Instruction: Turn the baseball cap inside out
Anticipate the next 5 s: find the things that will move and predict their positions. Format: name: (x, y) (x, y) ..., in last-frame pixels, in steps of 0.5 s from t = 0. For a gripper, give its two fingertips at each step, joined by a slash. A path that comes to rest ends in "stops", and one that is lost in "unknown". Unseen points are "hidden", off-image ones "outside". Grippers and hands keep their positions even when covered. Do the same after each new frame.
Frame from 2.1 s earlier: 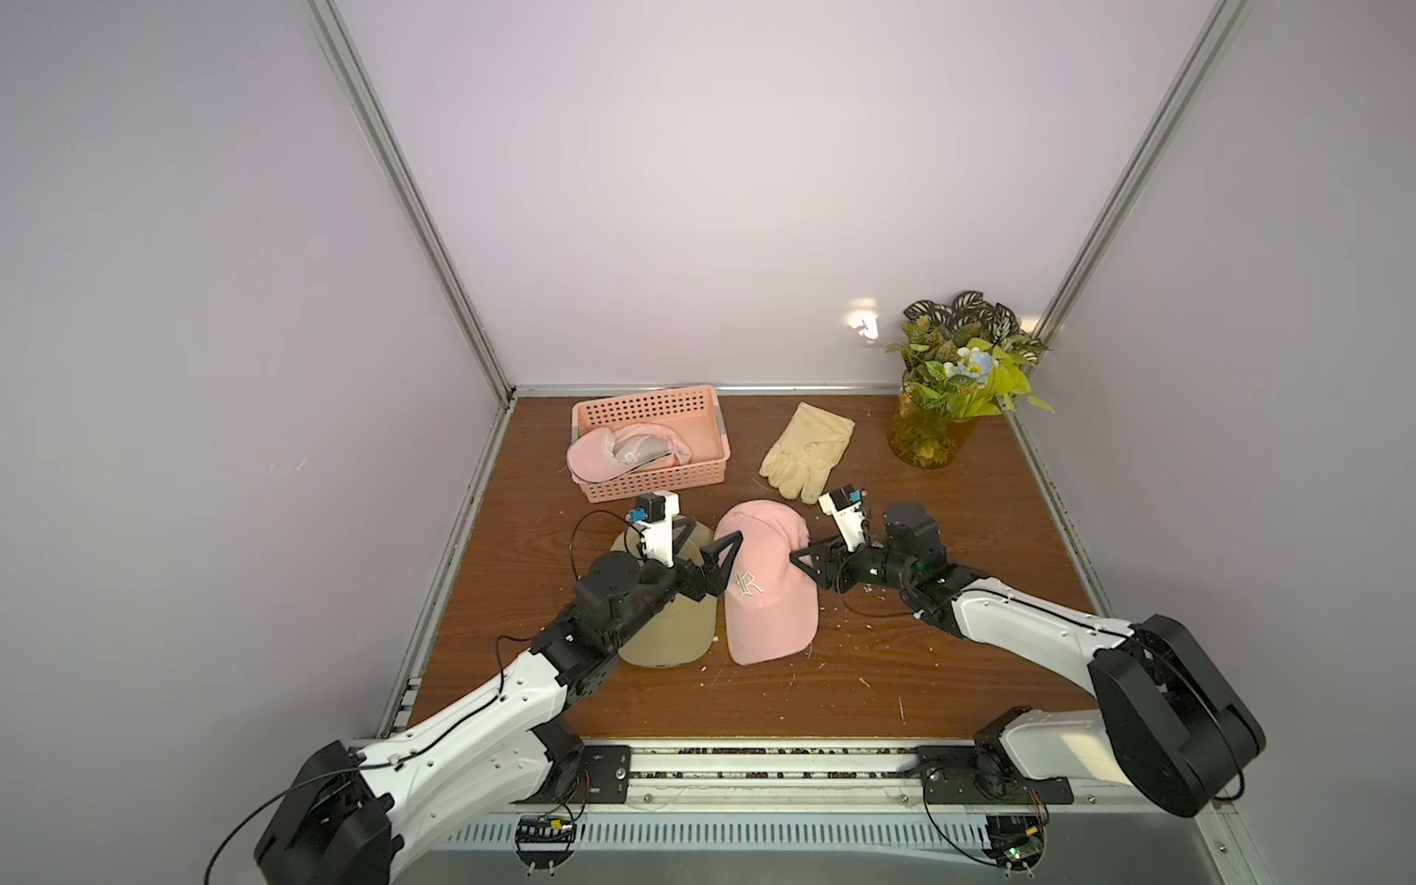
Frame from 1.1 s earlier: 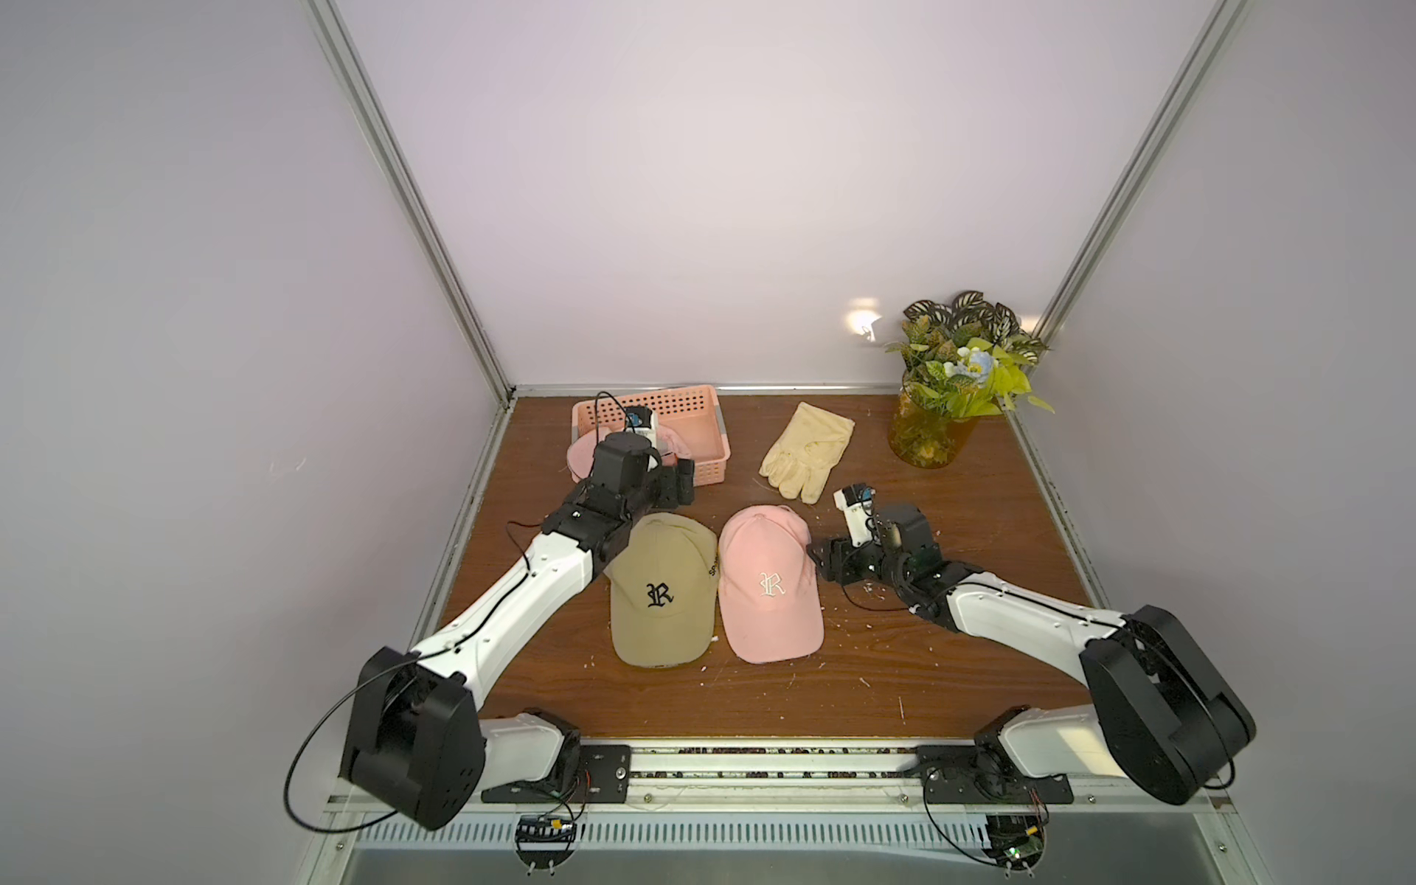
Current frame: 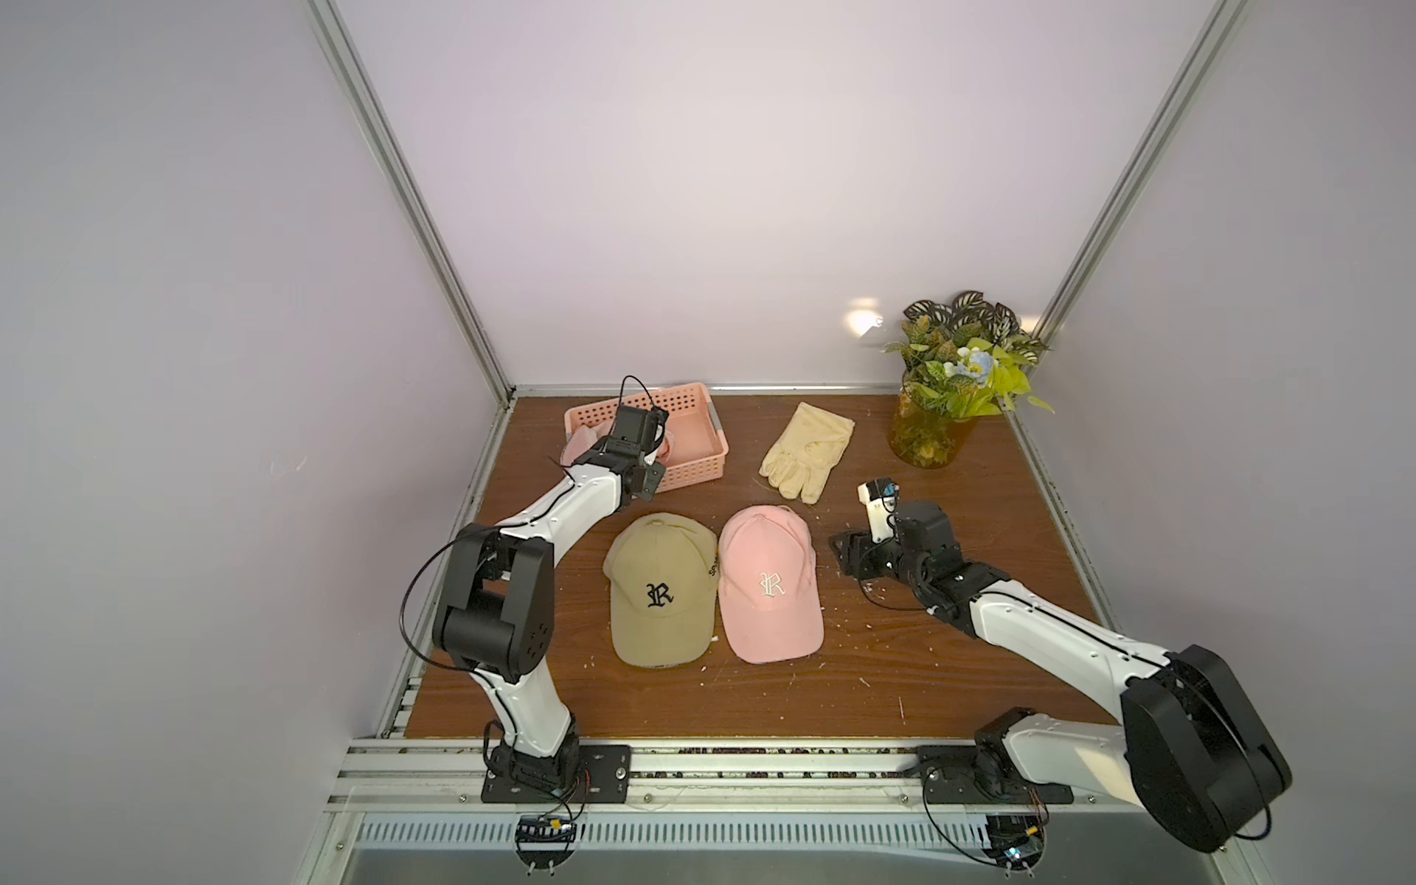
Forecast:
pink baseball cap with cream lining: (619, 447) (611, 440) (739, 385) (832, 442) (850, 473) (850, 473) (843, 467) (830, 482) (813, 503) stops
robot's left gripper: (630, 467)/(636, 470) (626, 440)/(628, 441) (706, 416)/(709, 417) (782, 460)/(784, 461) (801, 492)/(803, 494) (804, 488)/(815, 502) (778, 501)/(803, 531) (790, 498)/(797, 507) (780, 512)/(782, 514) stops
robot's right gripper: (828, 540)/(857, 535) (835, 533)/(866, 528) (856, 497)/(893, 487) (840, 500)/(873, 477) (852, 477)/(888, 459) (855, 467)/(857, 466) (862, 452)/(864, 451) (848, 458)/(850, 457) (844, 471)/(850, 468) (871, 483)/(888, 480) (869, 485)/(912, 478)

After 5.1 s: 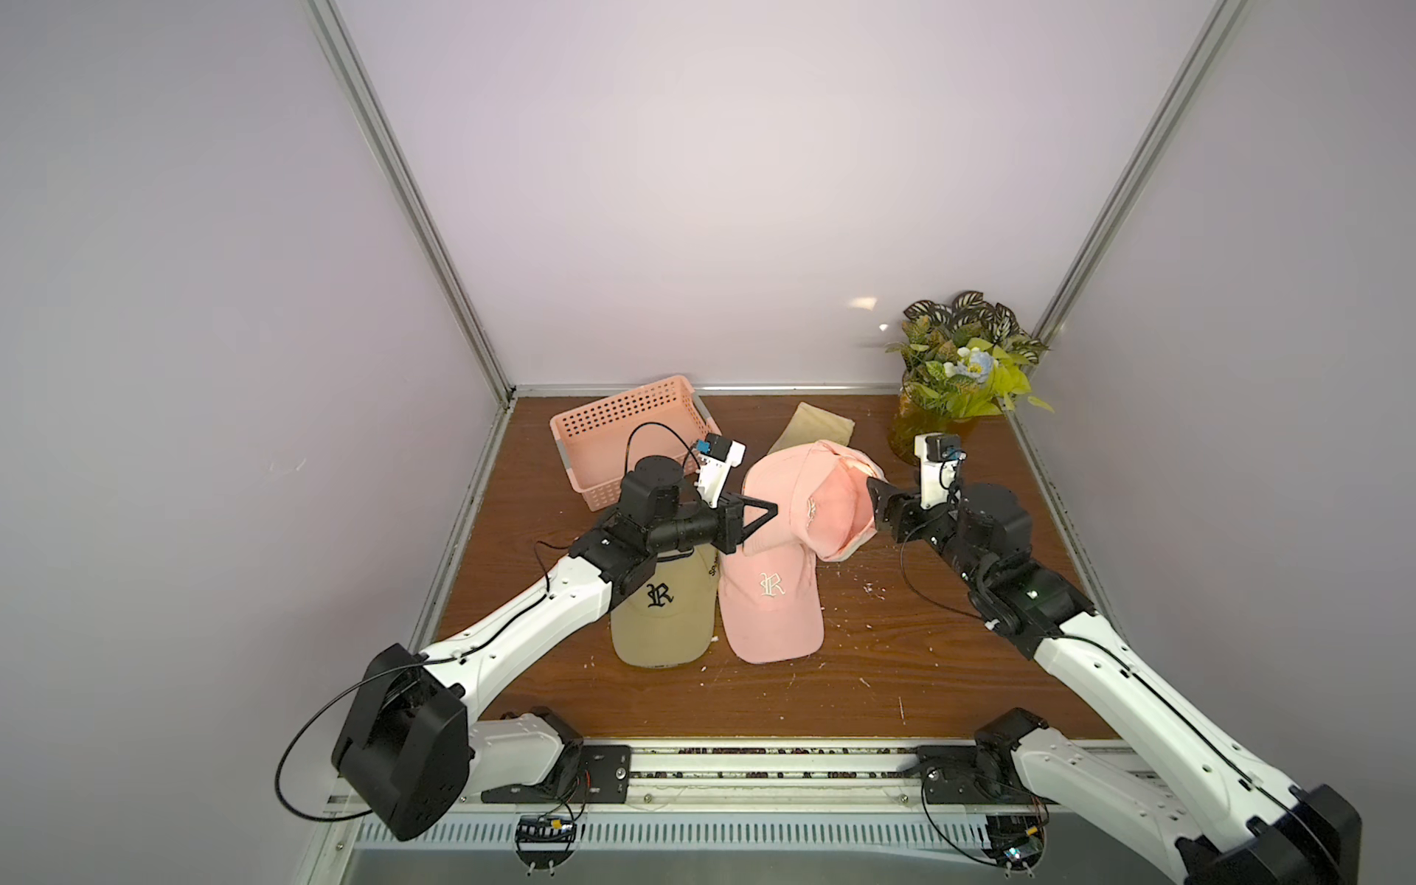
pink baseball cap with cream lining: (810, 500) (810, 495) (811, 499) (814, 503) (813, 504) (812, 500) (830, 519) (845, 545) (843, 549) (840, 541) (836, 519)
robot's left gripper: (773, 509)/(775, 510) (778, 506)/(780, 507) (786, 510)/(789, 511) (789, 514)/(791, 516) (789, 514)/(791, 516) (782, 508)/(784, 509) (805, 525)/(807, 526) (821, 544)/(824, 544) (820, 541)/(823, 541) (822, 538)/(824, 538) (799, 500)/(802, 500)
robot's right gripper: (869, 479)/(913, 471) (838, 503)/(865, 484) (828, 503)/(857, 491) (827, 498)/(856, 490) (814, 512)/(840, 502) (814, 516)/(826, 510) (838, 511)/(862, 508) (859, 552)/(889, 557) (850, 558)/(877, 563) (851, 549)/(853, 549) (881, 516)/(883, 516)

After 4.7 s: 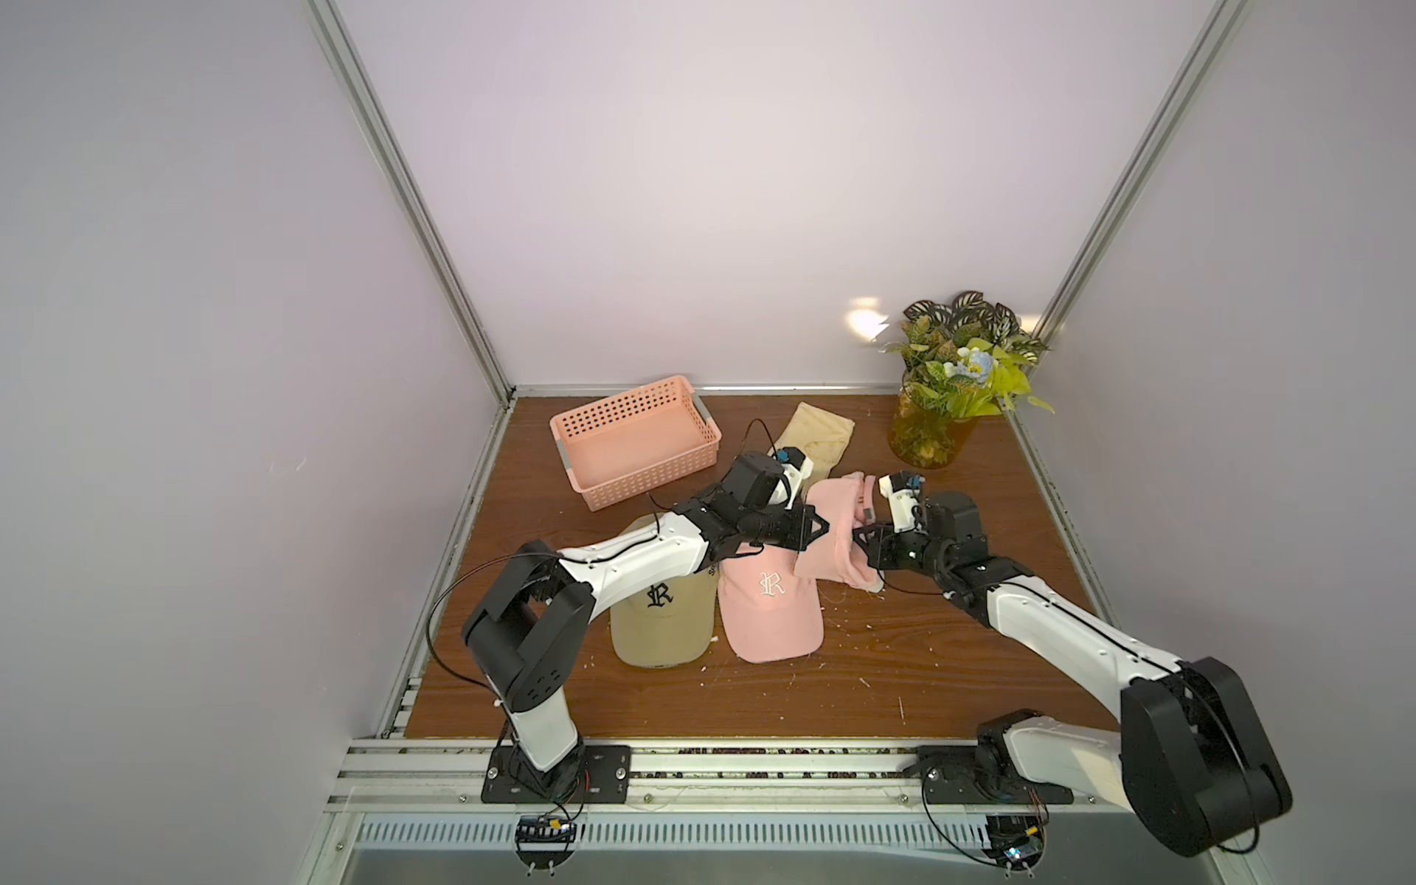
pink baseball cap with cream lining: (839, 531) (834, 511) (814, 466) (805, 436) (821, 455) (829, 465) (834, 451) (819, 468) (801, 490) (795, 488) (788, 482)
robot's left gripper: (822, 526)/(825, 526) (793, 501)/(796, 501) (781, 473)/(783, 472) (778, 437)/(779, 434) (793, 450)/(794, 446) (794, 454)/(810, 425) (735, 404)/(783, 406) (737, 423)/(783, 457) (745, 439)/(781, 470) (773, 477)/(775, 480) (761, 472)/(764, 475)
robot's right gripper: (852, 532)/(854, 532) (895, 516)/(896, 516) (867, 517)/(887, 507) (817, 521)/(846, 490) (807, 501)/(835, 474) (840, 457)/(843, 456) (872, 436)/(874, 435) (847, 441)/(849, 440) (835, 464)/(837, 462) (825, 473)/(835, 464) (813, 505)/(829, 486)

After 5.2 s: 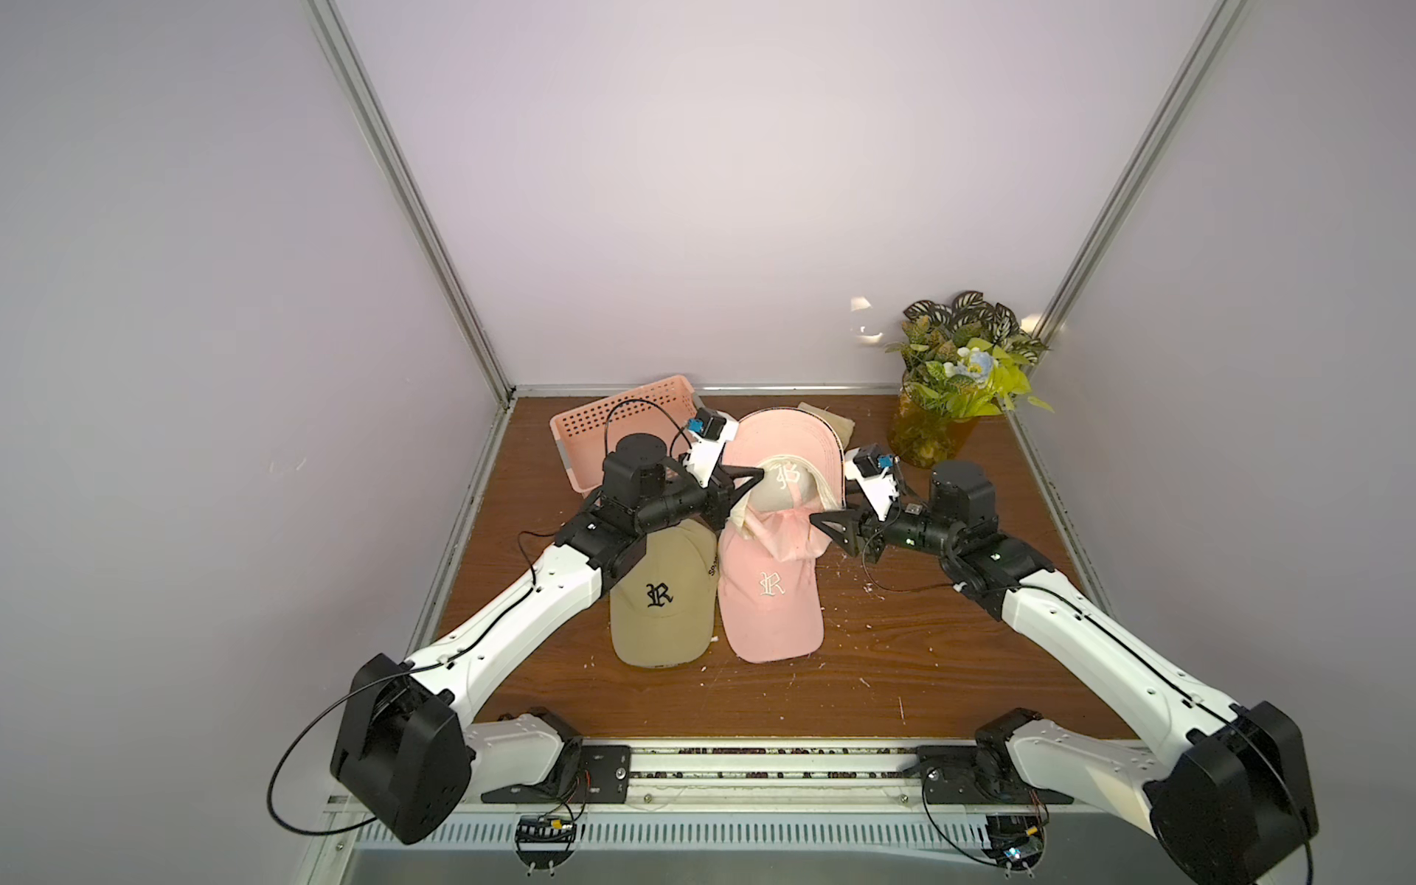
pink baseball cap with cream lining: (785, 480) (777, 476) (781, 471) (789, 452) (787, 447) (781, 446) (780, 443) (784, 441) (778, 424) stops
robot's left gripper: (760, 471)/(763, 474) (755, 465)/(758, 467) (757, 463)/(760, 465) (761, 450)/(764, 451) (763, 450)/(765, 451) (755, 446)/(758, 446) (741, 439)/(745, 439) (743, 440)/(747, 440) (746, 430)/(749, 428) (750, 432)/(754, 430) (756, 434)/(759, 433)
robot's right gripper: (809, 517)/(823, 496) (801, 546)/(806, 525) (806, 530)/(806, 530) (845, 460)/(846, 460) (849, 469)/(854, 469) (848, 481)/(855, 480) (860, 478)/(862, 478) (856, 481)/(874, 480) (834, 498)/(862, 478) (776, 524)/(796, 494) (779, 482)/(780, 480)

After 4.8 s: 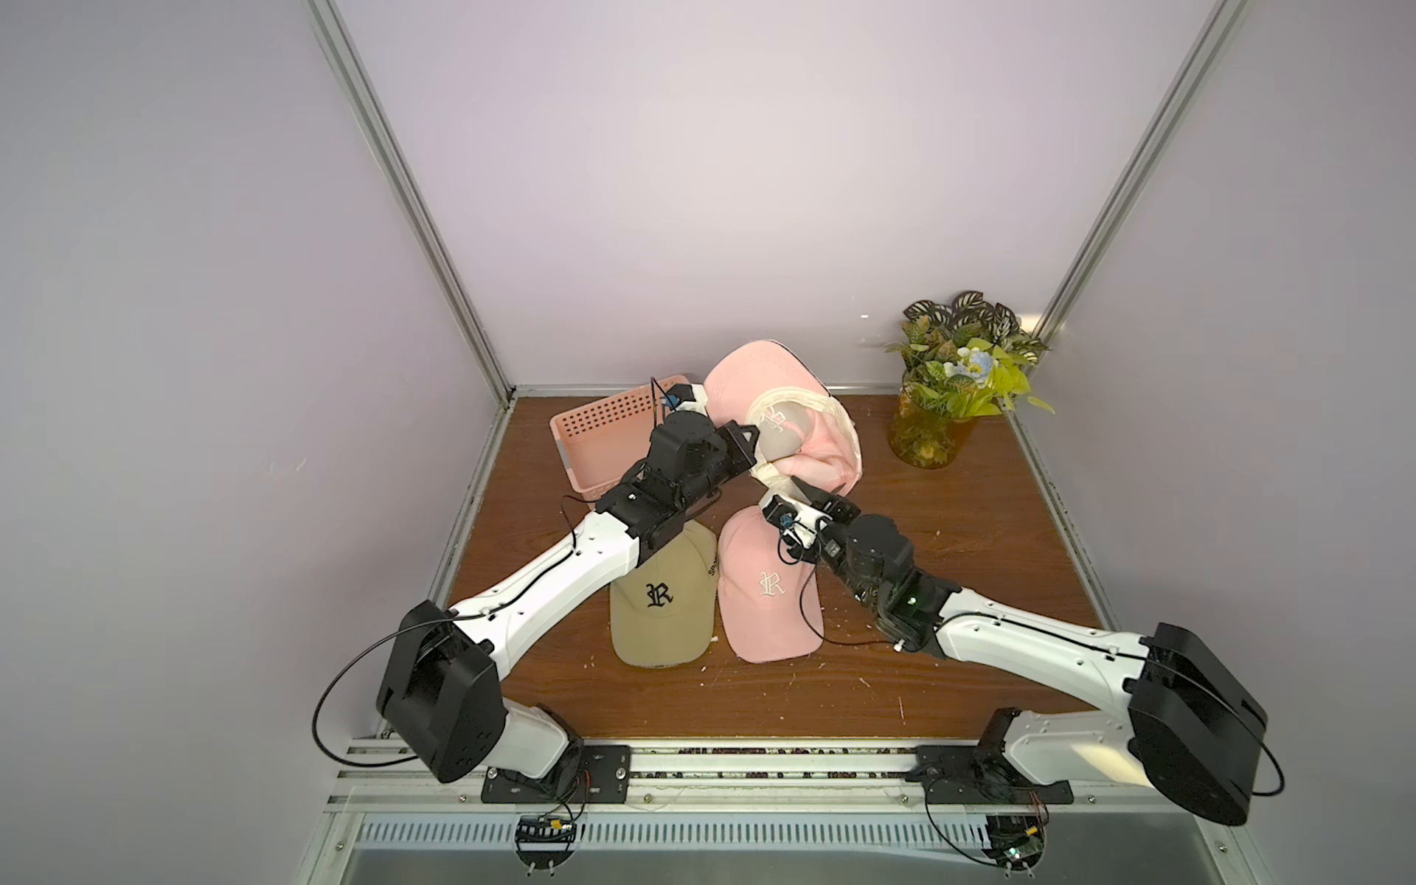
pink baseball cap with cream lining: (783, 423) (791, 431) (797, 443) (806, 453) stops
robot's left gripper: (755, 434)/(757, 432) (752, 427)/(755, 426) (766, 435)/(770, 436) (785, 449)/(789, 450) stops
robot's right gripper: (776, 498)/(792, 478) (758, 510)/(759, 509) (772, 531)/(789, 500) (794, 466)/(809, 456) (787, 464)/(815, 449) (796, 477)/(825, 460) (772, 509)/(794, 488) (779, 503)/(803, 482) (807, 450)/(838, 440) (820, 465)/(851, 458) (784, 511)/(809, 493)

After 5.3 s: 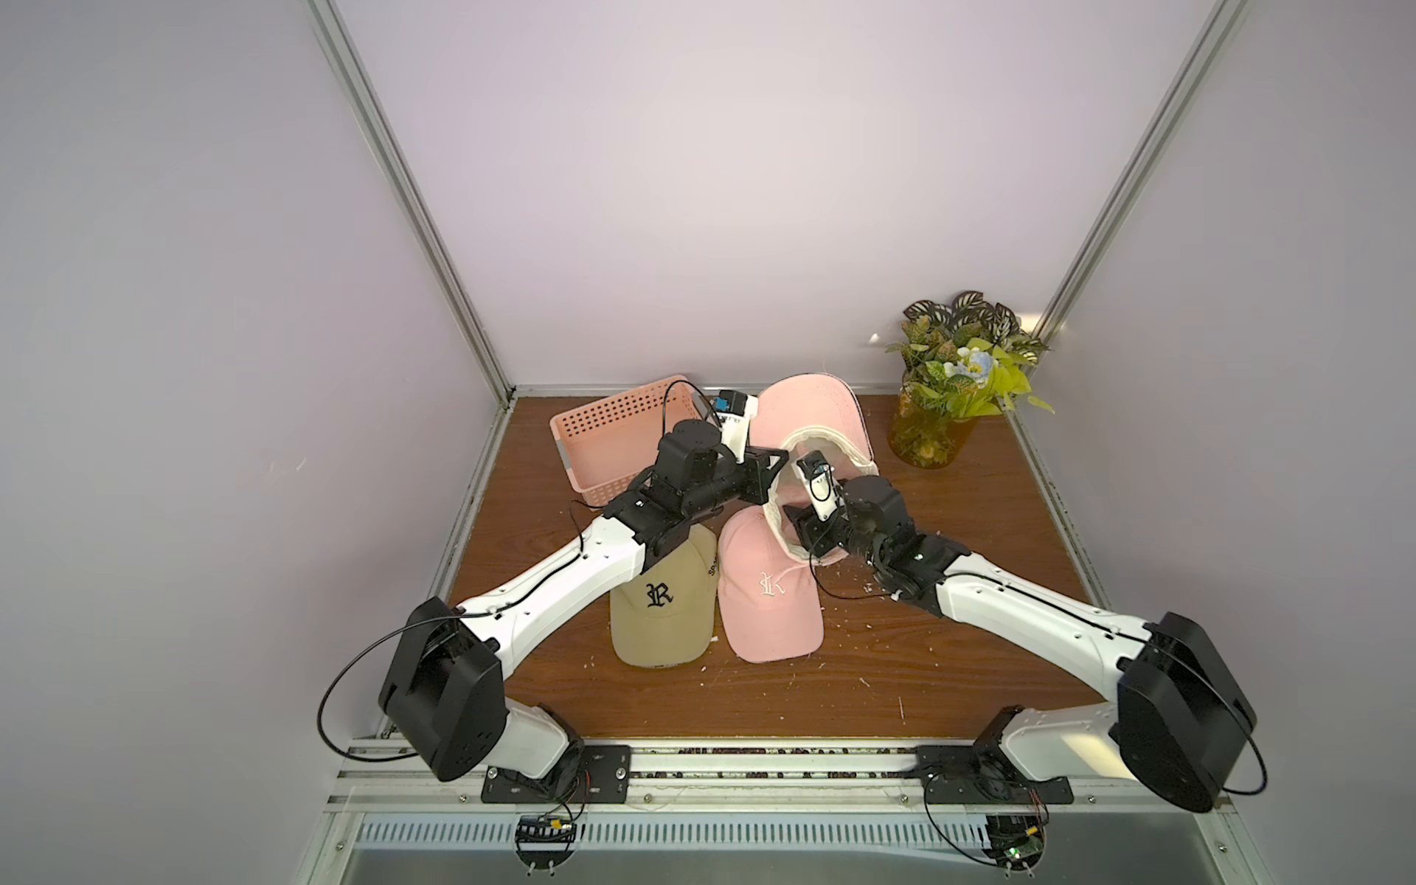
pink baseball cap with cream lining: (814, 465) (796, 454) (785, 450) (784, 445) (788, 447) (788, 447) (799, 441) (816, 443) (834, 501) (847, 541) (850, 551)
robot's left gripper: (782, 454)/(785, 455) (767, 446)/(771, 447) (750, 434)/(754, 436) (748, 428)/(752, 431) (753, 430)/(756, 433) (756, 426)/(760, 429) (769, 433)/(772, 436) (754, 459)/(792, 514) (721, 486)/(761, 535) (700, 490)/(746, 512) (700, 493)/(746, 512)
robot's right gripper: (784, 507)/(813, 487) (829, 454)/(870, 438) (848, 419)/(863, 429) (856, 410)/(854, 432) (852, 412)/(849, 435) (845, 414)/(842, 439) (845, 413)/(843, 428) (856, 424)/(856, 425) (888, 455)/(889, 455) (868, 519)/(869, 519) (877, 534)/(893, 535)

